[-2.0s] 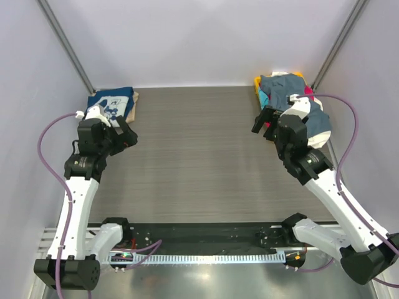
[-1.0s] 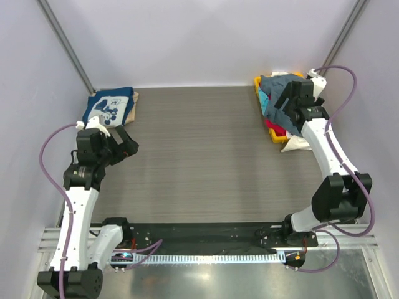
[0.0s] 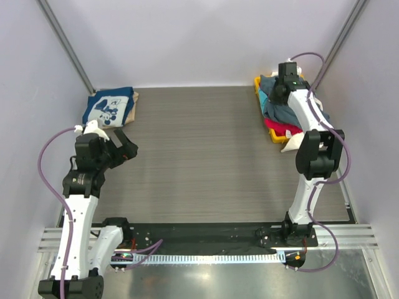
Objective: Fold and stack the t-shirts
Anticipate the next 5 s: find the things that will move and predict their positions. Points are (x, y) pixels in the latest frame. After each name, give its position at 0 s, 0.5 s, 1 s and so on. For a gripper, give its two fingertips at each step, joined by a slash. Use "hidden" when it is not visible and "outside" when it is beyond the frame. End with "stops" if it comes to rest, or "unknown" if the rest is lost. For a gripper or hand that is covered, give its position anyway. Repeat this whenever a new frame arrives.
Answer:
grey-blue t-shirt: (292, 103) (203, 61) (247, 148) (226, 164) (224, 168) (224, 168) (224, 168) (213, 161) (201, 126) (204, 164) (204, 164)
robot's left gripper: (116, 156)/(136, 146) (111, 156)/(132, 145) (107, 159)/(128, 147) (130, 157)/(150, 150) (161, 176)/(180, 171) (184, 186)/(200, 183) (195, 191)/(197, 191) (177, 171)/(177, 171) (136, 121)/(136, 121) (119, 166)/(144, 161) (134, 158)/(153, 151)
robot's right gripper: (271, 101)/(271, 101) (258, 59)/(261, 60) (247, 143)/(267, 149) (258, 148)/(279, 154) (253, 149)/(273, 154) (248, 153)/(267, 158) (232, 152)/(247, 155) (229, 138)/(229, 138) (260, 97)/(260, 97) (255, 163)/(275, 171) (247, 152)/(267, 159)

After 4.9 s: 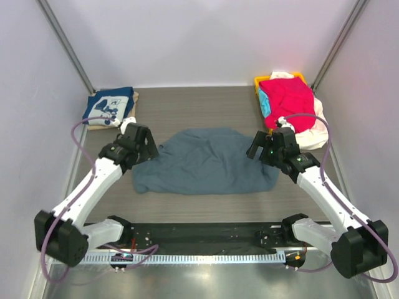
robot's left gripper: (134, 159)/(153, 152) (130, 167)/(141, 158) (141, 164)/(141, 164) (121, 138)/(121, 137) (128, 158)/(130, 158) (119, 163)/(133, 156) (119, 163)/(132, 157) (118, 164)/(131, 157) (118, 164)/(130, 157) stops
robot's right gripper: (248, 152)/(267, 159) (245, 155)/(264, 161) (244, 156)/(263, 162) (248, 145)/(268, 151) (239, 141)/(257, 146) (228, 127)/(240, 129) (232, 132)/(232, 132) (237, 115)/(237, 115) (225, 131)/(237, 132) (224, 129)/(230, 130) (230, 128)/(230, 128)

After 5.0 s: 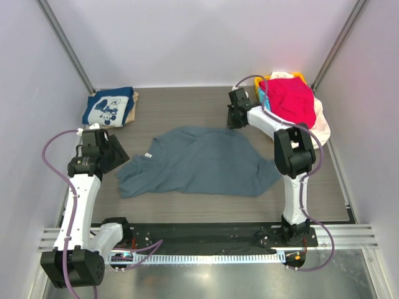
grey-blue t-shirt: (199, 164) (204, 163) (211, 163) (206, 158) (191, 146) (176, 133) (210, 162) (258, 196) (264, 199) stops
robot's left gripper: (116, 164)/(127, 156) (118, 167)/(129, 158) (132, 185)/(143, 176) (142, 177)/(148, 171) (137, 144)/(137, 144) (88, 111)/(88, 111) (55, 92)/(57, 92) (126, 94)/(138, 86) (157, 152)/(175, 146) (174, 200)/(192, 197) (191, 195)/(191, 195)
robot's right gripper: (231, 126)/(231, 126) (265, 119)/(265, 119) (289, 134)/(289, 134) (285, 135)/(285, 135) (279, 131)/(279, 131) (316, 94)/(316, 94) (349, 99)/(349, 99) (261, 97)/(281, 104) (273, 96)/(295, 104) (268, 106)/(289, 114) (268, 109)/(289, 117)

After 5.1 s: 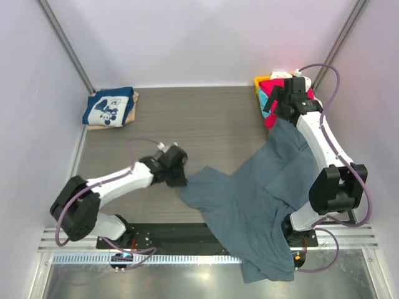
grey-blue t-shirt: (262, 198) (212, 175) (190, 167) stops
robot's left gripper: (184, 183)/(184, 182) (152, 95)/(153, 94) (141, 111)/(160, 102) (123, 151)/(146, 145) (121, 159)/(144, 154) (119, 158)/(143, 153) (124, 163)/(146, 155) (135, 168)/(157, 160) (132, 177)/(153, 168) (134, 185)/(154, 175) (145, 180)/(149, 178)
robot's right gripper: (268, 109)/(289, 117) (266, 109)/(287, 117) (241, 118)/(260, 123) (200, 139)/(212, 137) (199, 143)/(204, 142) (206, 142)/(206, 142) (237, 143)/(237, 143) (270, 167)/(270, 167) stops

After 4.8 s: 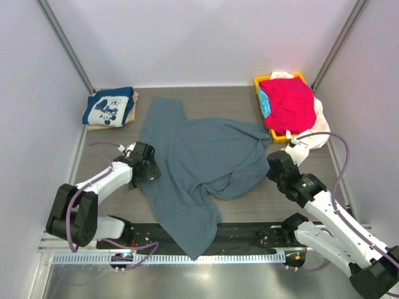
grey-blue t-shirt: (194, 168) (188, 164) (184, 161) (184, 161) (184, 161) (184, 161) (185, 160) (192, 159) (197, 158) (198, 155) (195, 150)
robot's left gripper: (137, 185)/(155, 176) (139, 170)/(139, 169) (127, 163)/(142, 149) (142, 189)/(163, 182) (142, 222)/(164, 217) (141, 231)/(162, 226) (152, 230)/(152, 230) (159, 197)/(159, 197) (149, 185)/(150, 185) (146, 168)/(146, 168) (138, 145)/(138, 145)
robot's right gripper: (273, 169)/(273, 169) (272, 168)/(272, 168) (268, 168)/(268, 168) (265, 166)/(265, 166) (264, 169)/(264, 169) (265, 169)/(265, 170) (266, 170)/(266, 170) (268, 174)/(268, 174) (288, 178)/(288, 178) (274, 170)/(274, 171) (275, 145)/(275, 145)

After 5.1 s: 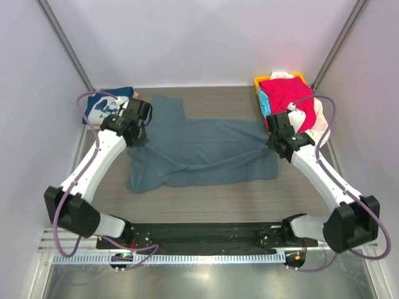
grey-blue t-shirt: (195, 149) (195, 148) (195, 148) (194, 148) (194, 148) (193, 147) (195, 153) (195, 157) stops
robot's left gripper: (138, 144)/(138, 144) (135, 129)/(148, 126) (130, 176)/(144, 165) (132, 188)/(145, 177) (132, 179)/(132, 179) (120, 172)/(120, 172) (119, 177)/(127, 166) (137, 133)/(150, 125) (149, 101)/(161, 95) (151, 110)/(164, 104) (153, 109)/(165, 102)
robot's right gripper: (275, 144)/(276, 144) (262, 128)/(279, 136) (260, 166)/(277, 178) (260, 170)/(273, 181) (267, 174)/(267, 174) (269, 173)/(269, 173) (262, 174)/(274, 186) (260, 161)/(273, 172) (256, 163)/(272, 171) (253, 160)/(269, 168) (252, 159)/(268, 166)

